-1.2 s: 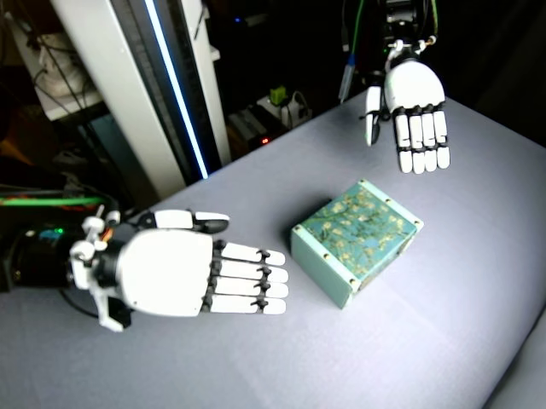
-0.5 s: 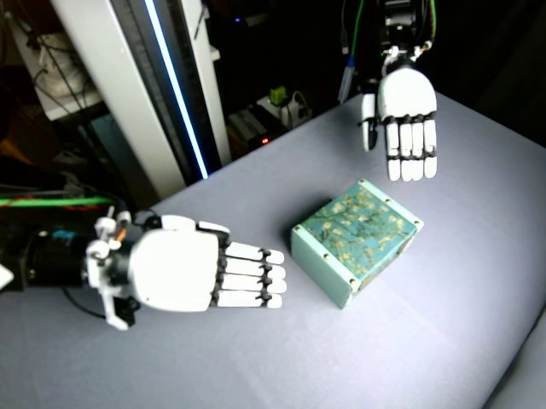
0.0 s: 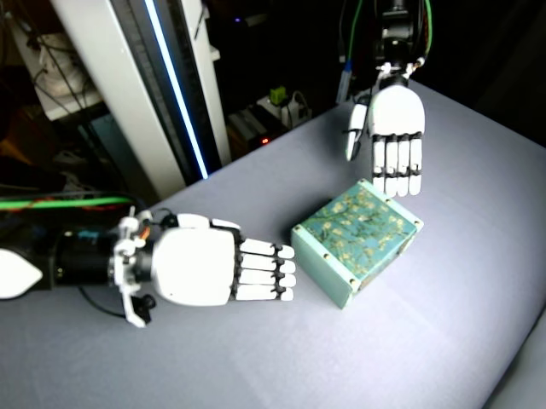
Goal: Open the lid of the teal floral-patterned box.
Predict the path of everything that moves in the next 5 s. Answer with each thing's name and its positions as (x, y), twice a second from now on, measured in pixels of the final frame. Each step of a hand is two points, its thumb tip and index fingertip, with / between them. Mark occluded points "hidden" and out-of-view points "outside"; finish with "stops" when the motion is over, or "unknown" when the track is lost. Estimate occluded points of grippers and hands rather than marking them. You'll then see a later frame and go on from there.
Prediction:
teal floral box with hinged lid: (355, 241) (355, 241) (355, 241) (355, 241) (357, 240) (360, 240) (363, 238) (368, 237) (357, 240) stops
left robot hand: (240, 230)/(293, 252) (248, 227)/(304, 252) (252, 223)/(309, 252) (251, 220)/(308, 252) (252, 218)/(308, 250) (252, 217)/(308, 248) (254, 215)/(312, 248) (262, 206)/(325, 245) (268, 209)/(334, 252) (253, 207)/(316, 247) (244, 210)/(303, 244)
right robot hand: (350, 159)/(379, 194) (349, 163)/(376, 197) (350, 163)/(377, 197) (348, 162)/(378, 197) (352, 162)/(383, 196) (357, 162)/(390, 195) (362, 161)/(397, 193) (373, 157)/(416, 186) (376, 157)/(425, 184) (368, 154)/(407, 187) (360, 159)/(387, 193)

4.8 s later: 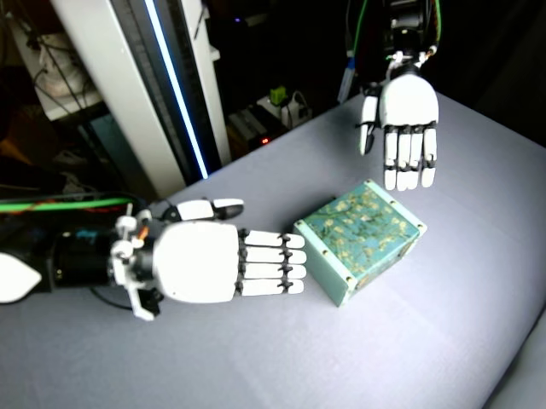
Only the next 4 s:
teal floral box with hinged lid: (357, 240) (356, 241) (356, 241) (358, 242) (360, 243) (375, 239) (385, 239) (389, 244) (390, 245)
left robot hand: (242, 205)/(304, 242) (247, 216)/(302, 246) (247, 215)/(304, 249) (252, 218)/(308, 252) (256, 222)/(311, 255) (262, 204)/(322, 233) (266, 190)/(329, 222) (268, 190)/(333, 227) (247, 173)/(318, 208)
right robot hand: (363, 154)/(390, 189) (355, 165)/(384, 199) (357, 166)/(381, 200) (357, 167)/(384, 201) (358, 168)/(386, 201) (358, 164)/(389, 194) (359, 163)/(398, 193) (359, 161)/(413, 192) (383, 126)/(446, 134)

